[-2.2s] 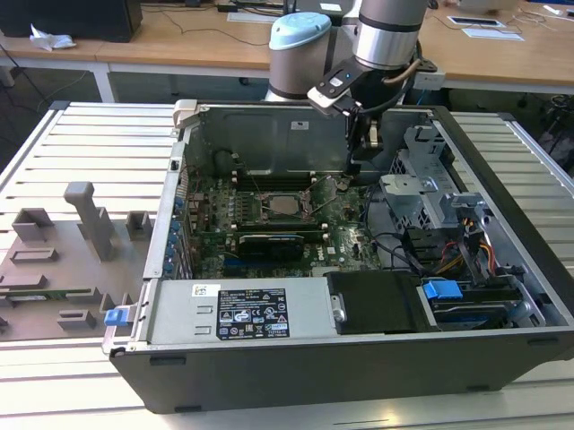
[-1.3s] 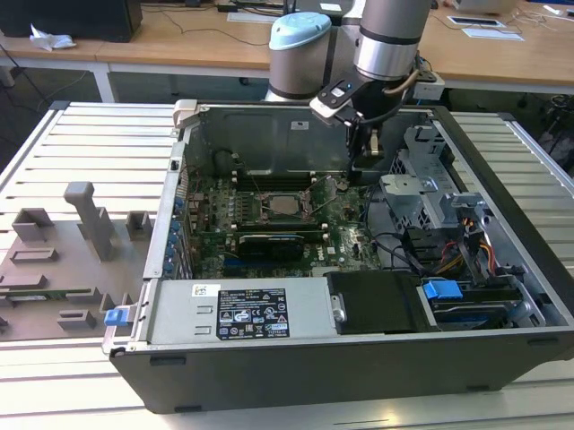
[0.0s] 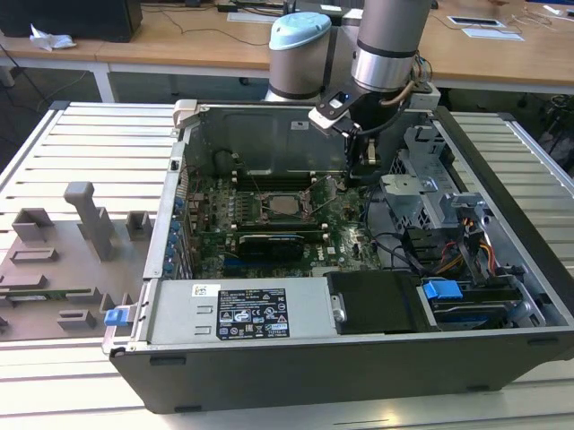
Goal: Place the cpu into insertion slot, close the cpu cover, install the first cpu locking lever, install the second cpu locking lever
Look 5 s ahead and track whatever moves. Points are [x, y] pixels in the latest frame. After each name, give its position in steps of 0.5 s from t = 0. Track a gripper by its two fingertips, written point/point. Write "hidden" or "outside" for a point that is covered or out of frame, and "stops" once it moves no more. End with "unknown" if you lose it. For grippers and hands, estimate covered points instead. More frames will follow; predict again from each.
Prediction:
metal CPU socket cover: [322, 193] [322, 193] [320, 193] [317, 192] [313, 191] [310, 191] [308, 191] [307, 191] [306, 191] [301, 194] [290, 201]
gripper: [351, 186]/[351, 186] [350, 189]/[350, 189] [345, 192]/[345, 191] [330, 192]/[330, 191] [328, 192]/[328, 191] [326, 192]/[326, 191] [324, 192]/[324, 191] [321, 192]/[321, 191] [319, 192]/[319, 192] [317, 192]/[317, 192] [314, 192]/[314, 192]

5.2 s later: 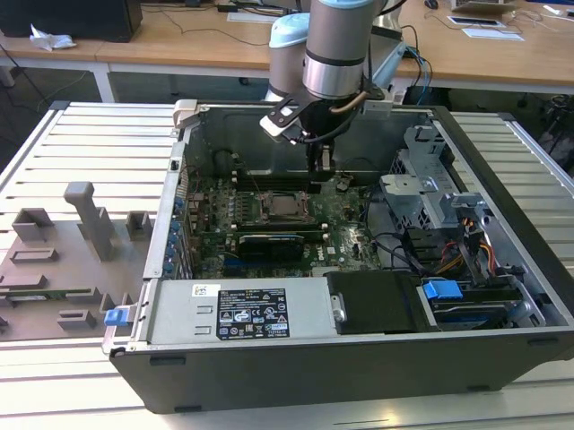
gripper: [313, 192]/[313, 192] [311, 192]/[311, 192] [309, 192]/[309, 192] [307, 192]/[307, 192] [306, 192]/[306, 192] [304, 192]/[304, 192] [303, 192]/[303, 192] [301, 192]/[301, 192] [300, 192]/[300, 192] [298, 192]/[298, 192] [294, 193]/[294, 193]

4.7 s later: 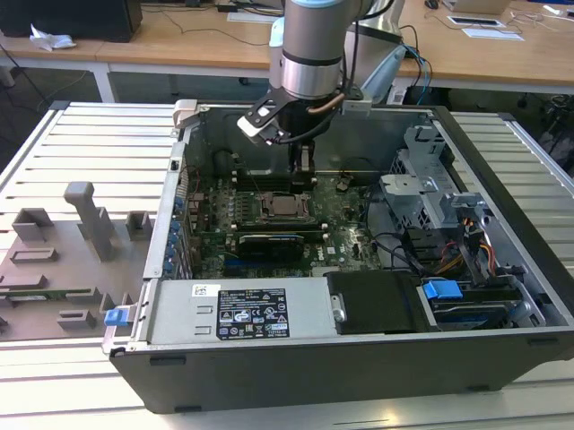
gripper: [296, 192]/[296, 192] [292, 193]/[292, 193] [286, 195]/[286, 195] [277, 198]/[277, 198] [273, 202]/[273, 202] [271, 203]/[271, 203] [266, 204]/[266, 204] [265, 206]/[265, 206] [266, 205]/[266, 205] [270, 204]/[270, 204] [277, 204]/[277, 204]

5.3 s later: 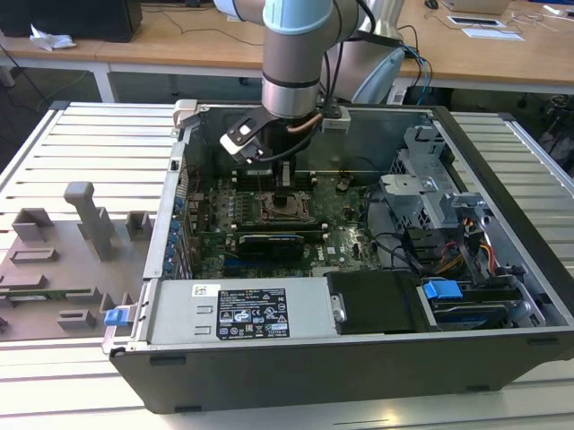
gripper: [280, 204]/[280, 204] [280, 203]/[280, 203] [281, 202]/[281, 202] [281, 200]/[281, 199] [281, 198]/[281, 197] [281, 196]/[281, 196] [281, 192]/[281, 192] [282, 187]/[282, 187] stops

